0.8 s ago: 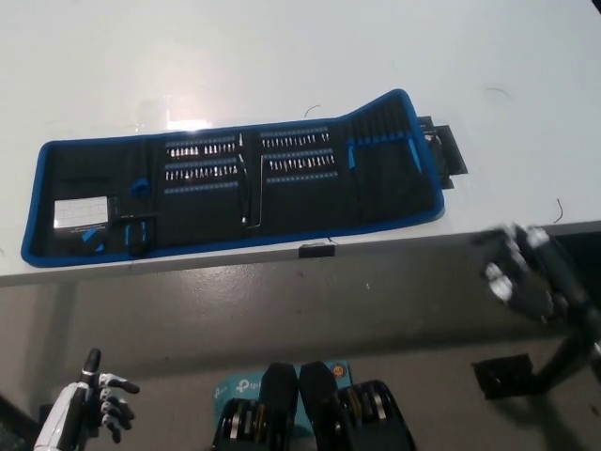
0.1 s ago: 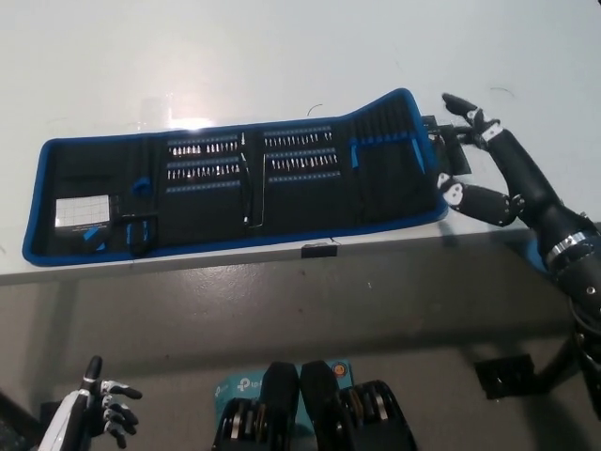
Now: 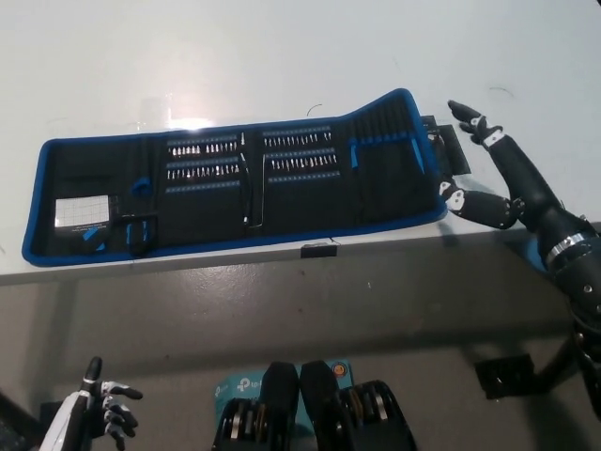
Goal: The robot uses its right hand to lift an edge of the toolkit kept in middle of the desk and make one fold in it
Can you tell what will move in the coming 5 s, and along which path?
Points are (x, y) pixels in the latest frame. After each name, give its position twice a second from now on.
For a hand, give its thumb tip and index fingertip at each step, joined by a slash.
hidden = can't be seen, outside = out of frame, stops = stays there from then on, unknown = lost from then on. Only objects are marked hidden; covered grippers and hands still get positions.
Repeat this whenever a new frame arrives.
black toolkit case with blue trim: (237, 185) (237, 185) (237, 185) (237, 185) (232, 185) (221, 185) (209, 189) (189, 191) (172, 197) (166, 199) (159, 199)
left robot hand: (97, 359)/(142, 397) (99, 362)/(144, 398) (102, 362)/(147, 399) (100, 364)/(146, 402) (100, 359)/(147, 396) (101, 353)/(148, 390) (101, 352)/(147, 389) (105, 350)/(149, 389) (111, 347)/(153, 387) (116, 343)/(157, 384) (119, 341)/(161, 381)
right robot hand: (442, 177)/(449, 102) (449, 177)/(470, 113) (437, 197)/(462, 148) (428, 193)/(463, 148) (396, 190)/(427, 138) (401, 180)/(423, 135) (382, 176)/(399, 159) (336, 191)/(340, 168) (296, 222)/(288, 190) (277, 228)/(264, 182) (259, 230)/(245, 170)

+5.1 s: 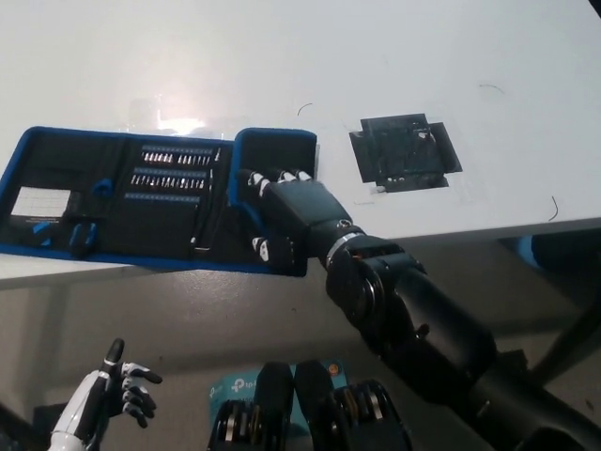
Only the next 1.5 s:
left robot hand: (119, 340)/(161, 381) (120, 349)/(161, 391) (117, 355)/(159, 397) (118, 356)/(158, 402)
right robot hand: (252, 232)/(239, 172) (244, 223)/(239, 147) (332, 146)/(319, 69) (467, 170)/(467, 106)

